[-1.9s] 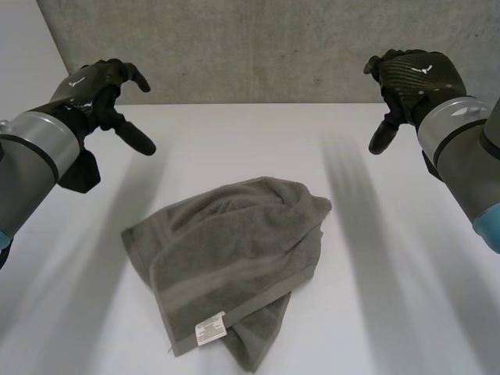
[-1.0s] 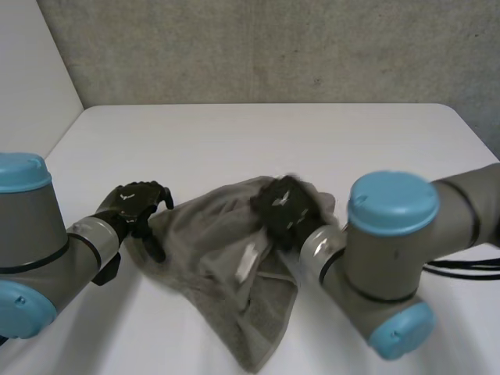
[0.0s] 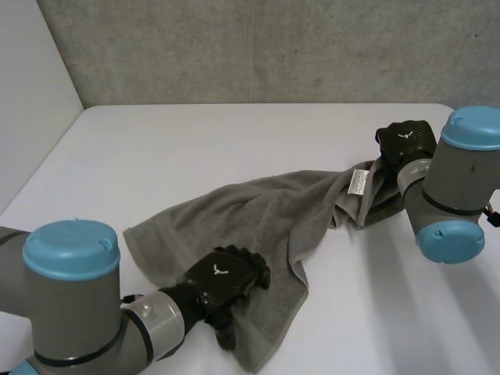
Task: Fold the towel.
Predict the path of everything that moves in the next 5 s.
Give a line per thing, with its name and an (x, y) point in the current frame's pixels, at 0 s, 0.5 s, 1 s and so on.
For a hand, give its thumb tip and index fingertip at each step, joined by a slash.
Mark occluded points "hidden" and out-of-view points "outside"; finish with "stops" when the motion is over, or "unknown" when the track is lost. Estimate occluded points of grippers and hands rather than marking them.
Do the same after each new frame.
gray towel: (247, 245) (249, 243) (260, 230) (298, 166) (259, 78) (246, 147) (245, 213) (246, 213) (248, 213) stops
left hand: (228, 346)/(266, 287) (236, 334)/(262, 299) (221, 282)/(238, 259) (153, 130)/(153, 105) (127, 28)/(127, 15) (148, 139)/(162, 109) (164, 249)/(191, 201) (173, 279)/(196, 224) (190, 292)/(204, 239) (180, 284)/(190, 240) (170, 274)/(177, 239)
right hand: (387, 166)/(380, 143) (382, 169)/(375, 147) (379, 153)/(371, 132) (434, 63)/(420, 48) outside outside (392, 220)/(348, 170) (392, 235)/(346, 191) (377, 237)/(351, 213) (378, 239)/(357, 216) (376, 240)/(360, 220)

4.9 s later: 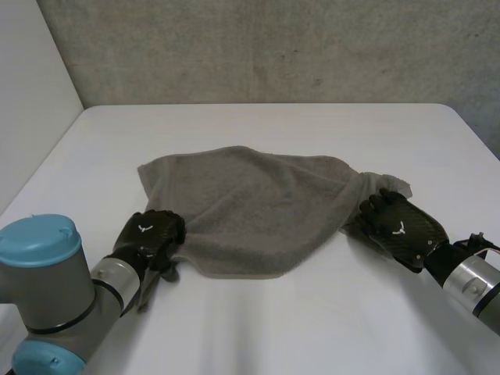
gray towel: (250, 213) (253, 209) (272, 169) (287, 150) (267, 146) (253, 127) (262, 163) (268, 184) (268, 191) stops
left hand: (173, 278)/(181, 241) (158, 258)/(162, 232) (130, 180)/(130, 162) (108, 110)/(109, 95) (109, 77)/(112, 61) (127, 123)/(132, 107) (135, 204)/(137, 184) (136, 234)/(140, 214) (136, 235)/(143, 218) stops
right hand: (377, 240)/(360, 219) (373, 240)/(359, 224) (370, 240)/(358, 227) outside outside (375, 138)/(360, 115) (411, 179)/(402, 159) (430, 211)/(422, 188) (421, 233)/(405, 204) (410, 239)/(389, 208) (397, 239)/(378, 215)

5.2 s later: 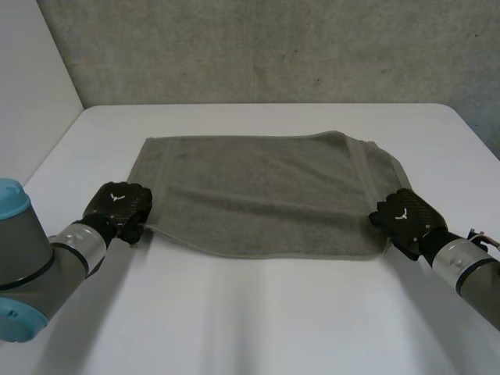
gray towel: (268, 194) (266, 187) (272, 178) (273, 187) (277, 209) (279, 211) (280, 208) (281, 206) (283, 206) (305, 207) (321, 213)
left hand: (137, 237)/(145, 221) (135, 240)/(145, 223) (118, 214)/(123, 198) (102, 180)/(104, 165) (108, 170)/(110, 159) (141, 175)/(151, 160) (142, 177)/(149, 145) (143, 185)/(148, 138) (148, 214)/(154, 164) (150, 218)/(157, 169) (151, 221)/(157, 170)
right hand: (391, 240)/(373, 221) (418, 203)/(409, 187) (431, 192)/(422, 172) (445, 172)/(433, 155) (444, 167)/(432, 154) (415, 166)/(402, 144) (413, 160)/(398, 117) (413, 171)/(394, 114) (418, 235)/(394, 188) (447, 208)/(433, 178) (385, 193)/(371, 174)

